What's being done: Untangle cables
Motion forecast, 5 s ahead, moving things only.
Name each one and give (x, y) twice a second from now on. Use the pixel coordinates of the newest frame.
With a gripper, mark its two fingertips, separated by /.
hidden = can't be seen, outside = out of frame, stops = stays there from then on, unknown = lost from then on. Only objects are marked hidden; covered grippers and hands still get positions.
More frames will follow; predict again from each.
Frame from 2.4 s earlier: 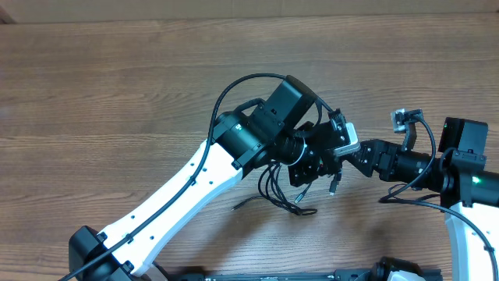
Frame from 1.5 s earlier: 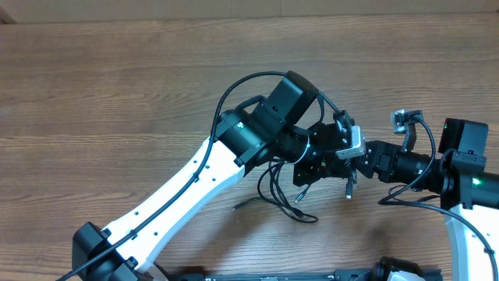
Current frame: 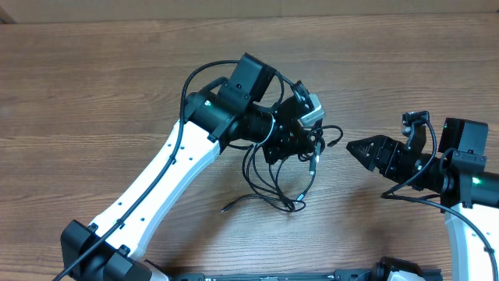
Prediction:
short black USB cable: (316, 143) (327, 156) (336, 160) (343, 160) (343, 162) (332, 147) (319, 107) (302, 90) (273, 73) (233, 76) (242, 98)
black cable with silver plug: (281, 176) (287, 181) (292, 188) (297, 195) (294, 189) (287, 178) (282, 163) (280, 158) (277, 152) (266, 150) (267, 160)
long black cable: (266, 180) (270, 184) (274, 190) (277, 197) (274, 191) (270, 181) (265, 166) (263, 158) (259, 151) (246, 156) (248, 170)
robot's left gripper: (314, 149)/(314, 149) (333, 159)/(333, 159) (350, 181)/(350, 182) (361, 207)/(361, 207) (360, 205)/(360, 205) (333, 155)/(333, 155) (311, 117)/(311, 117) (314, 93)/(314, 93) (277, 54)/(277, 54) (231, 62)/(227, 25) (198, 82)/(204, 39)
robot's right gripper: (349, 146)/(367, 155) (342, 144)/(358, 152) (342, 144)/(357, 151) (343, 145)/(358, 151) (347, 146)/(363, 154) stops

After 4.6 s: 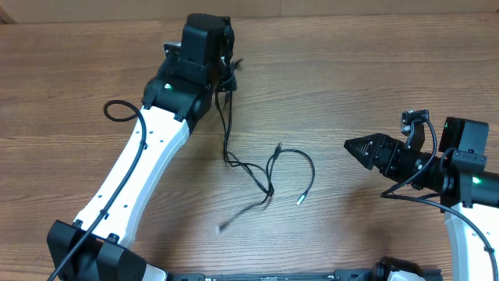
short black USB cable: (226, 78) (246, 103) (251, 110) (253, 111) (253, 111) (253, 111) (253, 111) (252, 112) (251, 114) (251, 116) (250, 119)
black cable with silver plug: (264, 151) (268, 162) stops
long black cable: (243, 158) (249, 173) (249, 173) (249, 173) (249, 173) (249, 173) (249, 173) (249, 175) (249, 176) (249, 177) (253, 175)
robot's left gripper: (226, 65)/(221, 22) (192, 94)/(204, 54) (168, 144)/(200, 117) (156, 144)/(193, 123) (146, 130)/(186, 116) (135, 133)/(173, 115) stops
robot's right gripper: (347, 145)/(366, 154) (347, 145)/(366, 154) (346, 144)/(367, 154) (331, 146)/(354, 152) (287, 150)/(313, 148) (242, 155)/(268, 141) (225, 161)/(248, 149) (231, 165)/(246, 158) (235, 163)/(242, 160) (239, 162)/(239, 162) (247, 154)/(247, 154)

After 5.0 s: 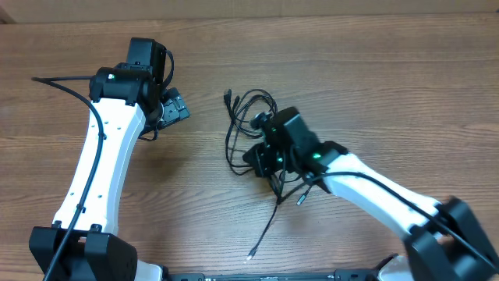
short black USB cable: (250, 119) (266, 127) (292, 123) (320, 107) (306, 113) (316, 113) (321, 105) (317, 105) (372, 108) hidden hidden
black cable with silver plug: (271, 164) (275, 166) (278, 177) (287, 168) (285, 170) (279, 168) (281, 173) stops
long black cable: (253, 175) (283, 182) (284, 197) (293, 193) (293, 195) (285, 191) (289, 195) stops
robot's left gripper: (136, 133)/(175, 115) (136, 133)/(175, 115) (137, 133)/(175, 115) (137, 133)/(175, 115) (137, 133)/(175, 115) (137, 133)/(176, 114) (134, 111)/(172, 91) (143, 105)/(180, 85) (153, 111)/(189, 91) stops
robot's right gripper: (247, 154)/(247, 154) (269, 113)/(269, 113) (324, 69)/(324, 69) (357, 51)/(357, 51) (312, 62)/(312, 62) (372, 57)/(372, 57) (366, 49)/(366, 49) (358, 49)/(358, 49) (413, 30)/(413, 30) outside outside

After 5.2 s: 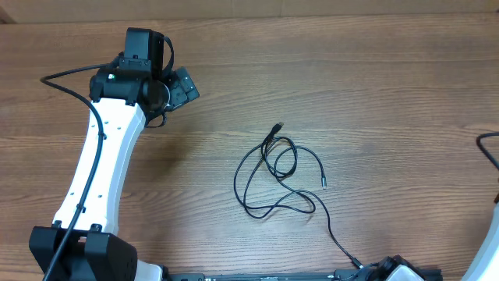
short black USB cable: hidden (493, 152) (492, 189) (493, 187) (494, 189) (495, 195) hidden hidden (495, 197) stops
robot's right gripper: outside outside outside outside outside outside (403, 95)/(433, 117) (324, 137)/(356, 148) (282, 177)/(315, 176) (259, 200)/(290, 190) (253, 220)/(282, 204)

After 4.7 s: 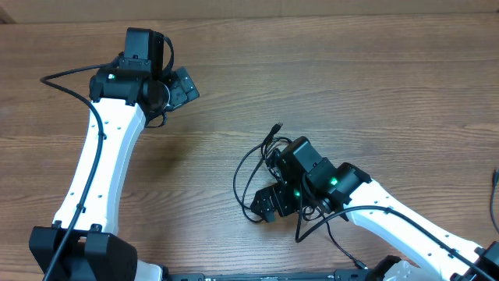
black cable with silver plug: (280, 174) (278, 175) (278, 176) (277, 176) (277, 176) (277, 176) (277, 176) (277, 176) (279, 162) (283, 126) (288, 89)
robot's right gripper: (254, 208)/(284, 195) (257, 227)/(283, 209) (261, 231)/(284, 216) (255, 221)/(273, 209) (259, 219)/(270, 212) (259, 219)/(270, 212) (258, 219)/(268, 212) (263, 217)/(265, 216) (260, 203)/(260, 203) (262, 134)/(262, 134) (314, 42)/(314, 42)

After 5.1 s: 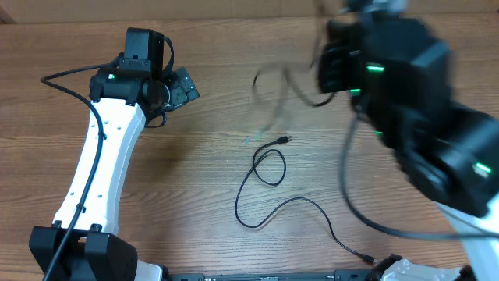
black cable with silver plug: (288, 82) (382, 97) (438, 105) (421, 61) (462, 99) (475, 110) (479, 116) stops
robot's right gripper: (339, 25)/(339, 25) outside outside outside outside outside outside outside (497, 31)/outside (388, 50)/(424, 69) (315, 89)/(354, 96)

